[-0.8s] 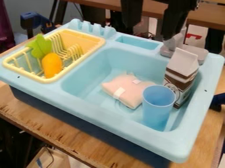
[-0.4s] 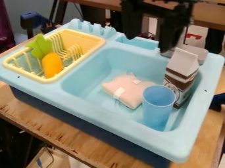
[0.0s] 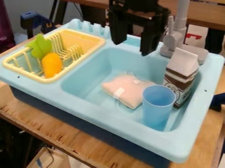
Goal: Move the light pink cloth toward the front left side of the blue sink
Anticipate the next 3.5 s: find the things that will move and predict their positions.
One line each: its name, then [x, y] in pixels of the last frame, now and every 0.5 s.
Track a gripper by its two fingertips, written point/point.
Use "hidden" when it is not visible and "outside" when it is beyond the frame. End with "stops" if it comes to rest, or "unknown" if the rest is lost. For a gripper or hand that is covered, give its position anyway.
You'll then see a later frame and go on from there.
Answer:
light pink folded cloth: [129, 90] [129, 90] [129, 90] [129, 90] [129, 90] [123, 95] [117, 100] [114, 105]
black robot gripper: [118, 44]/[145, 55] [118, 57]/[144, 68] [118, 70]/[142, 80] [119, 77]/[142, 87] [120, 80]/[141, 90] [112, 88]/[134, 98] [105, 91]/[127, 100] [98, 84]/[123, 93]

